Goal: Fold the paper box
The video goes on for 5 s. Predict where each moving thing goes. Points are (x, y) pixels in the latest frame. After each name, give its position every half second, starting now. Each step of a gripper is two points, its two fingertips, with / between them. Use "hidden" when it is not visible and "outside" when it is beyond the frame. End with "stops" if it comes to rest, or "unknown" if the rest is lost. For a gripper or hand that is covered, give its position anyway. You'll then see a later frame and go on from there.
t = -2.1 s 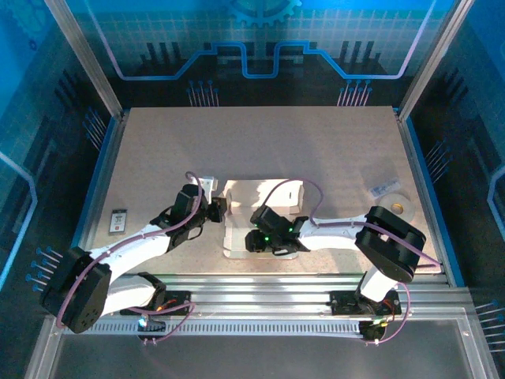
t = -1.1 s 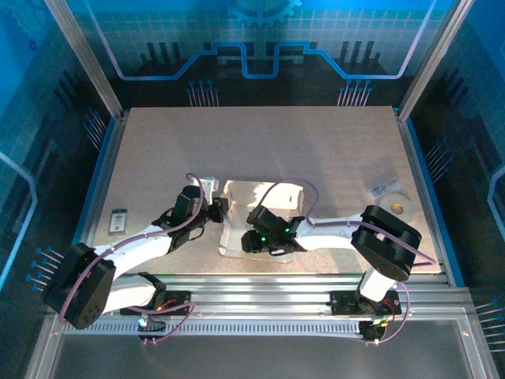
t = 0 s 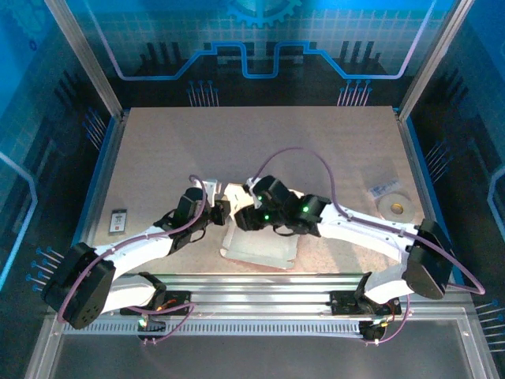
pink and white paper box: (263, 226) (267, 228) (267, 229) (268, 230) (260, 239) (252, 248) (258, 248) (265, 236) (272, 216) (276, 209) (275, 210)
robot's left gripper: (227, 203)/(229, 203) (230, 204)/(233, 205) (234, 206)/(236, 206) (234, 206)/(237, 206) (234, 206)/(237, 207) (235, 206)/(238, 207) (236, 207)/(236, 207) (233, 203)/(234, 203) (233, 187)/(233, 187) (238, 183)/(239, 183) (237, 183)/(240, 184)
robot's right gripper: (239, 218)/(249, 213) (257, 173)/(266, 171) (251, 182)/(259, 179) (249, 191)/(258, 188) (249, 192)/(258, 188) (250, 203)/(260, 198) (252, 206)/(261, 200) (251, 189)/(267, 180) (273, 228)/(274, 227) (268, 247)/(269, 247) (264, 248)/(265, 248)

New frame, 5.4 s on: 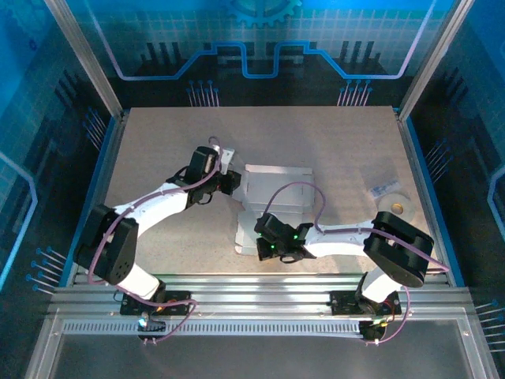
robot's left gripper: (236, 177)/(239, 178) (229, 165)/(238, 166) (231, 169)/(241, 169) (231, 180)/(240, 180) (236, 179)/(240, 179) (239, 178)/(240, 178) (245, 178)/(245, 178) (246, 184)/(247, 185) (244, 189)/(245, 190) (245, 194)/(245, 194) (242, 201)/(243, 201)

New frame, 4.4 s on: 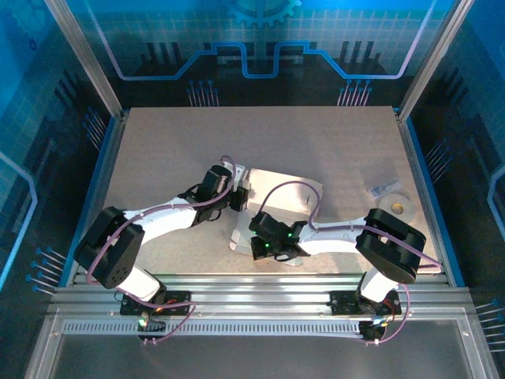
pink and white paper box: (277, 216) (276, 218) (276, 221) (275, 222) (275, 222) (275, 222) (276, 223) (276, 224) (276, 226) (275, 229) (275, 231)
robot's left gripper: (246, 193)/(246, 193) (242, 199)/(242, 200) (244, 202)/(245, 202) (245, 203)/(245, 203) (245, 203)/(245, 203) (244, 204)/(245, 204) (245, 205)/(245, 205) stops
robot's right gripper: (256, 247)/(257, 247) (256, 247)/(257, 247) (256, 248)/(256, 247) (258, 243)/(259, 243) (266, 205)/(267, 204) (262, 169)/(270, 167) (251, 172)/(260, 170) (248, 178)/(257, 176) (245, 181)/(255, 179) (245, 183)/(256, 180) (245, 185)/(256, 182)

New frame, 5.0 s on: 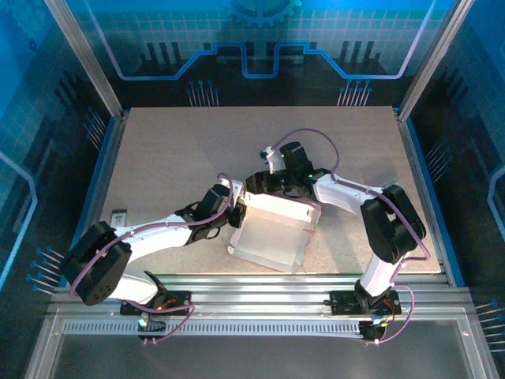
robot's left gripper: (243, 209)/(244, 209) (244, 209)/(244, 209) (241, 211)/(244, 212) (231, 215)/(238, 218) (228, 210)/(236, 212) (234, 209)/(242, 213) (239, 207)/(248, 210) (245, 201)/(253, 205) (248, 198)/(254, 201) (249, 195)/(252, 196) (251, 194)/(253, 195)

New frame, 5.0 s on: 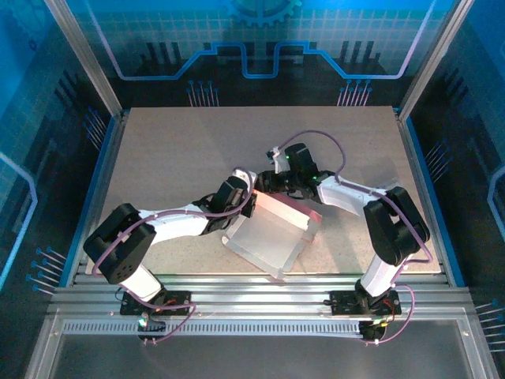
pink and white paper box: (272, 232) (271, 229) (270, 225) (262, 223) (262, 223) (262, 223) (263, 222) (265, 220) (267, 218) stops
robot's left gripper: (251, 194)/(253, 195) (249, 193)/(252, 194) (240, 197)/(244, 199) (217, 196)/(234, 198) (214, 218)/(238, 217) (223, 227)/(246, 225) (234, 228)/(256, 227) (233, 231)/(255, 226) (236, 232)/(257, 226) stops
robot's right gripper: (252, 184)/(259, 183) (262, 181)/(274, 183) (275, 184)/(289, 183) (293, 209)/(308, 206) (284, 239)/(307, 234) (281, 233)/(303, 230) (276, 227)/(297, 227) (277, 213)/(298, 216) (282, 205)/(303, 209) (283, 204)/(303, 208) (281, 201)/(301, 205)

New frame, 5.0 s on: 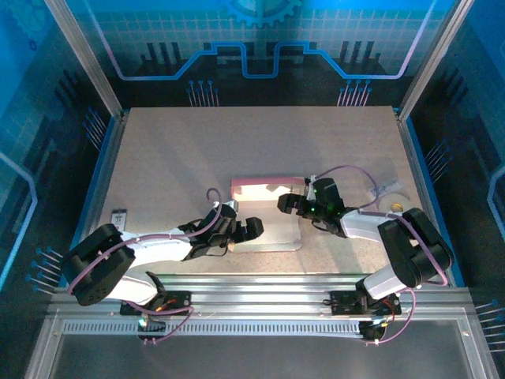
robot's left gripper: (238, 232)/(260, 227) (240, 232)/(262, 226) (241, 232)/(262, 226) (241, 232)/(262, 226) (241, 232)/(262, 226) (242, 232)/(263, 226) (242, 232)/(263, 226) (243, 232)/(264, 227) (239, 235)/(262, 231) (242, 227)/(265, 227) (245, 234)/(270, 235)
robot's right gripper: (281, 201)/(301, 205) (276, 194)/(295, 198) (282, 191)/(301, 196) (283, 190)/(301, 195) (281, 190)/(299, 195) (279, 189)/(295, 194) (276, 192)/(291, 197) (270, 195)/(287, 199) (279, 194)/(299, 194) (301, 177)/(320, 177) (296, 178)/(310, 177)

